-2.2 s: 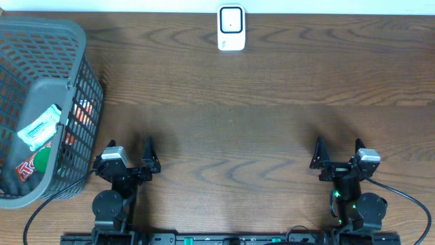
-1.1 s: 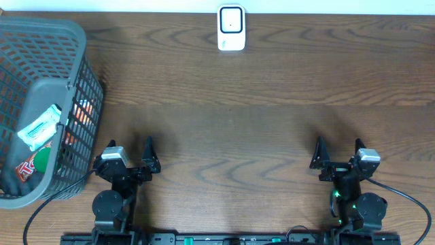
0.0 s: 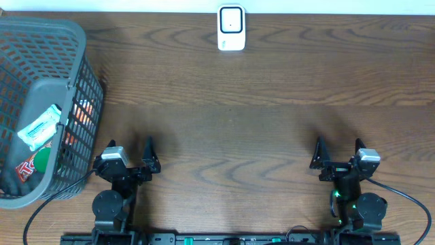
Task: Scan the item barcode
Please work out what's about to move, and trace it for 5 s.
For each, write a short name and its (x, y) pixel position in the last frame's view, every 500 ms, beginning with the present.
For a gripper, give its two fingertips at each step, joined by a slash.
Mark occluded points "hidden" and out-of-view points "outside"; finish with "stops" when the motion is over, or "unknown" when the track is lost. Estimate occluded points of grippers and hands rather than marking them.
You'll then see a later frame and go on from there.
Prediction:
robot's left gripper: (115, 142)/(149, 138) (115, 142)/(149, 138) (115, 142)/(149, 138) (119, 141)/(152, 139) (123, 140)/(156, 140) (128, 128)/(163, 132) (150, 125)/(181, 132) (99, 85)/(144, 86) outside/(33, 81) (4, 145)/(31, 109) (23, 173)/(45, 139)

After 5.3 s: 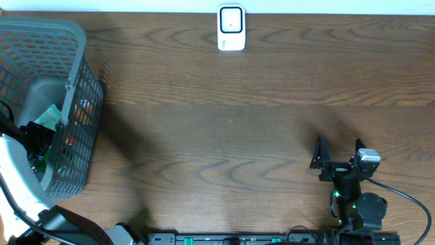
white jar with green lid: (49, 159) hidden hidden hidden (72, 137) (74, 137) (74, 137) (74, 137) (74, 137) hidden hidden
robot's left gripper: (25, 175)/(46, 142) (41, 179)/(61, 150) (50, 181)/(66, 156) (51, 178)/(65, 156) (7, 132)/(21, 105) outside/(16, 86) (31, 136)/(42, 101) (56, 146)/(67, 114) (61, 150)/(76, 120) (66, 156)/(82, 127) (72, 156)/(82, 136)

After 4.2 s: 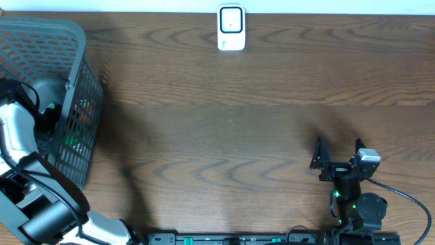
white jar with green lid: (74, 137) hidden hidden hidden hidden (130, 67) hidden hidden hidden hidden (229, 127)
robot's left gripper: (61, 153)/(77, 123) (71, 157)/(83, 134) (70, 159)/(80, 139) (9, 130)/(20, 103) (39, 88)/(51, 65) (143, 84)/(161, 67) (194, 107)/(211, 90) (210, 129)/(221, 111) (211, 141)/(218, 123) (228, 146)/(234, 118) (226, 144)/(234, 116)

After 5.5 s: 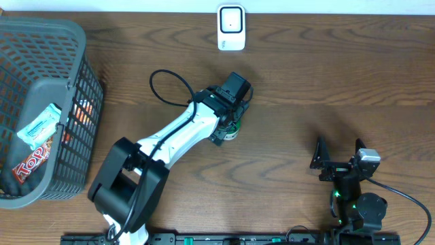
white jar with green lid: (229, 127) (229, 127) (229, 127) (228, 128) (226, 132) (222, 134) (213, 134) stops
robot's left gripper: (219, 134)/(237, 109) (207, 119)/(236, 106) (204, 114)/(233, 126) (209, 109)/(235, 125) (213, 112)/(238, 127) (218, 118)/(242, 133) (206, 109)/(232, 124) (177, 75)/(212, 85) (6, 102)/(45, 72) (21, 148)/(32, 111) (36, 157)/(37, 124)

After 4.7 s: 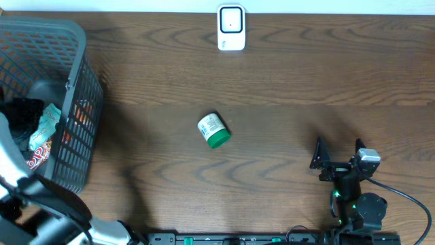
red candy bar: (41, 154) (41, 154) (41, 154) (44, 156) (48, 152) (50, 149) (51, 148) (52, 148) (52, 146) (39, 122) (8, 102)
robot's left gripper: (34, 152)/(41, 117) (33, 156)/(32, 123) (45, 163)/(43, 133) (51, 161)/(50, 150) (34, 142)/(32, 132) outside (29, 153)/(20, 118) (54, 164)/(49, 135) (52, 150)/(52, 149) (29, 127)/(29, 125) outside

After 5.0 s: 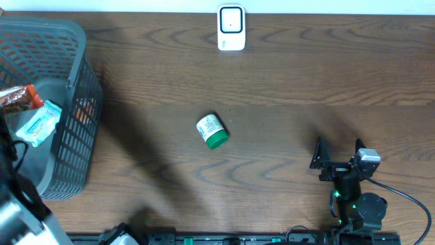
red candy bar: (8, 102) (132, 97) (236, 99) (260, 125) stops
pale teal wipes packet: (40, 123) (40, 123) (40, 123) (40, 123) (40, 123) (40, 123) (40, 123) (40, 123) (40, 123) (41, 122) (37, 89)
robot's left gripper: outside (129, 71)/(129, 69) (244, 97)/(245, 96) (255, 124)/(265, 115) (250, 101)/(275, 88) (80, 67)/(109, 38) outside (17, 135)/(23, 100) (41, 141)/(42, 110) (41, 122)/(41, 120) (15, 102)/(15, 100)

